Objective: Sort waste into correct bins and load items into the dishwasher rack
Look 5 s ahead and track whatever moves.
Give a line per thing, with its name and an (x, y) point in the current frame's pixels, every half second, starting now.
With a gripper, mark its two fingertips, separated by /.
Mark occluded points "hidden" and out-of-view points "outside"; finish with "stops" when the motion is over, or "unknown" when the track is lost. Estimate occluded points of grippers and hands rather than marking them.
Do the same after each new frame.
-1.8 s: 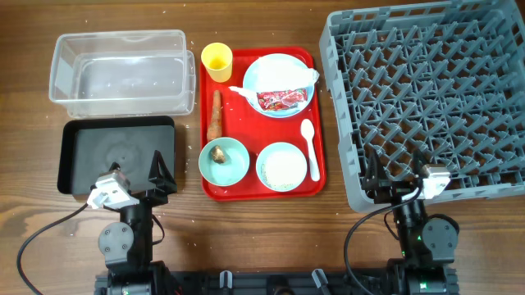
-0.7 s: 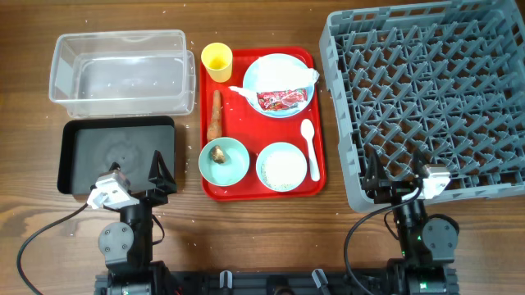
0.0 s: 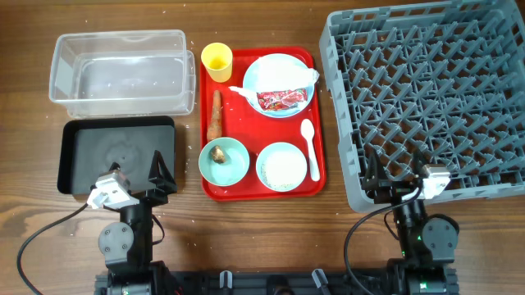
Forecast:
white crumpled napkin: (280, 79) (280, 79) (280, 79) (280, 79) (280, 79) (280, 80) (282, 84) (283, 90) (284, 92) (175, 52) (148, 73)
red snack wrapper: (281, 99) (281, 99) (281, 99) (281, 99) (281, 99) (281, 100) (281, 103) (282, 109) (288, 116) (297, 124) (299, 126)
robot's left gripper: (118, 164)/(156, 152) (110, 157)/(151, 147) (78, 37)/(128, 23) (246, 43)/(283, 48) (259, 6)/(304, 14) (257, 63)/(282, 54) (252, 98)/(280, 88) (256, 97)/(291, 87) (277, 95)/(277, 95) (156, 18)/(156, 18) (107, 59)/(141, 37)
robot's right gripper: (373, 150)/(414, 150) (384, 144)/(418, 146) (398, 53)/(446, 54) (361, 58)/(400, 65) (359, 72)/(398, 80) (359, 77)/(397, 86) (359, 76)/(397, 86) (359, 75)/(397, 85) (359, 76)/(397, 86) (359, 74)/(397, 85) (359, 71)/(397, 82)

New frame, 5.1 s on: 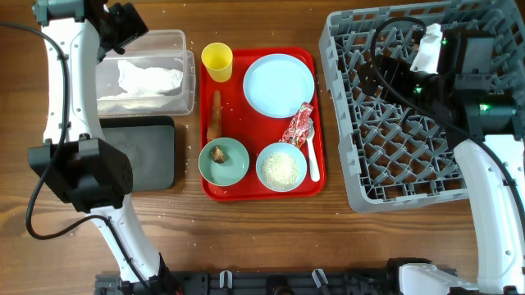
red snack wrapper: (299, 126) (299, 126) (299, 127) (294, 126) (291, 121) (246, 105) (172, 84) (112, 67) stops
yellow cup: (217, 61) (217, 61) (217, 61) (217, 61) (217, 61) (217, 61) (217, 61) (217, 61) (218, 62) (220, 60) (232, 44)
light blue plate: (278, 85) (278, 86) (276, 91) (276, 95) stops
robot's left gripper: (108, 52)/(142, 32) (267, 95)/(298, 109) (283, 121)/(312, 137) (294, 120)/(307, 127) (299, 115)/(300, 115) (186, 19)/(186, 19) (126, 37)/(159, 17) (263, 90)/(299, 100) (220, 56)/(257, 62) (233, 63)/(244, 66) (247, 23)/(247, 23)
robot's right gripper: (359, 71)/(397, 82) (359, 71)/(397, 83) (360, 77)/(398, 89) (361, 77)/(399, 89) (361, 77)/(399, 89) (361, 77)/(399, 89) (361, 73)/(399, 86) (361, 76)/(399, 90) (358, 78)/(395, 92) (358, 78)/(395, 92) (337, 60)/(368, 60)

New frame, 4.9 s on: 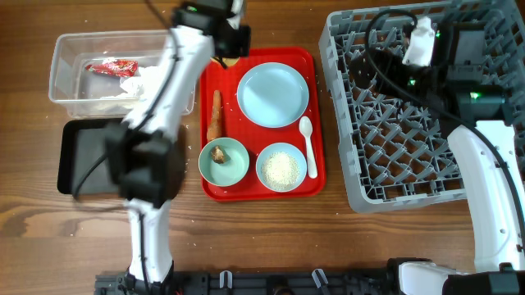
yellow cup: (225, 50) (260, 22) (283, 30) (340, 39) (355, 90) (370, 142) (381, 183) stops
light blue plate: (272, 95) (272, 95) (272, 95) (272, 95) (272, 95) (272, 95) (272, 95) (276, 95) (279, 94) (273, 88) (268, 82)
robot's left gripper: (239, 48)/(239, 48) (253, 16)/(253, 16) (277, 27)/(277, 27) (250, 19)/(259, 19) (215, 22)/(229, 21) (207, 29)/(234, 27) (148, 38)/(183, 24) (124, 39)/(158, 21) (133, 52)/(166, 36) (152, 51)/(187, 39) (151, 51)/(187, 38)
robot's right gripper: (350, 65)/(385, 74) (299, 55)/(311, 28) (284, 46)/(290, 25) (344, 44)/(355, 45) (378, 153)/(406, 163) (370, 110)/(415, 127) (285, 84)/(302, 87) (297, 94)/(314, 97) (301, 103)/(320, 106) (297, 111)/(312, 114) (300, 97)/(300, 97)

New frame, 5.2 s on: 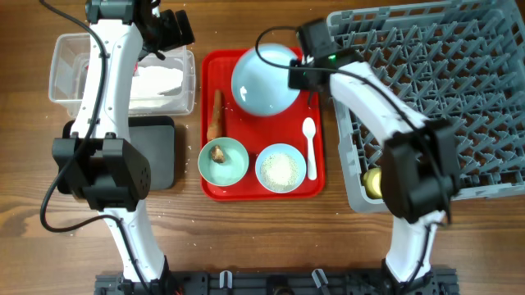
light blue plate: (266, 79) (351, 75) (436, 70) (433, 81) (433, 76) stops
carrot: (215, 116) (215, 116) (215, 116) (215, 116) (215, 116) (217, 116) (220, 116) (177, 116) (114, 136) (117, 167) (117, 167)
robot's left gripper: (150, 51)/(189, 38) (150, 50)/(189, 37) (150, 45)/(189, 32) (150, 44)/(189, 31) (175, 80)/(209, 74) (213, 108)/(245, 107) (215, 120)/(233, 119) (213, 95)/(220, 95) (96, 148)/(100, 142) (95, 156)/(116, 133) (221, 157)/(249, 164)
robot's right gripper: (303, 75)/(303, 75) (469, 38)/(470, 38) (474, 40)/(474, 40) (450, 41)/(505, 32) (314, 75)/(354, 70) (306, 83)/(341, 86) (325, 85)/(360, 90) (325, 85)/(361, 91) (326, 85)/(363, 90) (327, 89)/(365, 93) (329, 92)/(367, 95)

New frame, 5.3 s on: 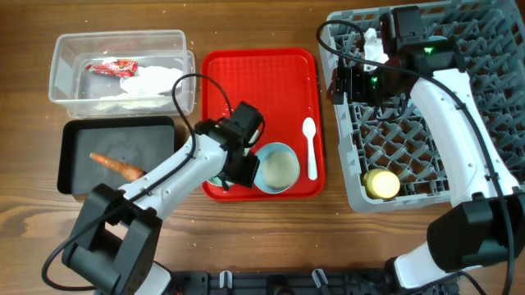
green bowl: (224, 162) (221, 164) (170, 147) (117, 129) (166, 124) (207, 120) (216, 121) (221, 121) stops
light blue bowl: (276, 168) (276, 172) (276, 173) (275, 173) (275, 173) (275, 173) (275, 173) hidden (260, 154) (181, 136) (125, 128)
white rice: (279, 170) (276, 174) (275, 175) (274, 175) (274, 175) (274, 175) (274, 175) hidden hidden (124, 130) (130, 147)
robot's left gripper: (228, 171)/(250, 179) (236, 171)/(244, 173) (228, 143)/(228, 143) (118, 114)/(118, 114) (111, 108)/(111, 108) (240, 121)/(241, 121) (231, 119)/(262, 131) (286, 176)/(299, 196) (285, 185)/(286, 185) (221, 108)/(221, 108) (135, 125)/(135, 125)

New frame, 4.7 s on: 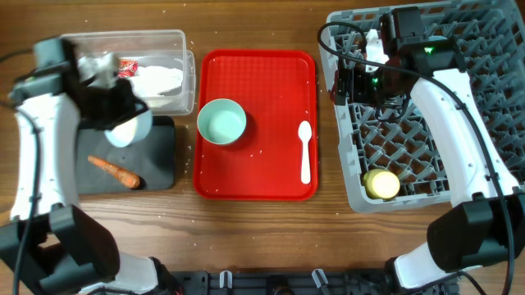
light blue bowl: (128, 124) (124, 131) (129, 124) (146, 119) (156, 116) hidden (262, 148) (262, 148) (262, 148) (266, 142) hidden
white rice: (124, 130) (134, 158) (127, 157) stops
robot's left gripper: (150, 107)/(150, 107) (123, 123)/(123, 123) (116, 118)/(116, 118) (111, 118)/(111, 118) (244, 122)/(244, 122) (280, 163)/(281, 165) (244, 89)/(275, 99) (169, 86)/(208, 76) (163, 86)/(203, 75) stops
robot's right gripper: (333, 96)/(372, 99) (333, 97)/(373, 100) (333, 98)/(373, 101) (333, 95)/(372, 99) (334, 92)/(374, 95) (335, 94)/(375, 97) (327, 86)/(363, 89) (271, 114)/(296, 110) (272, 127)/(289, 123) (283, 137)/(283, 136) (402, 65)/(402, 65)

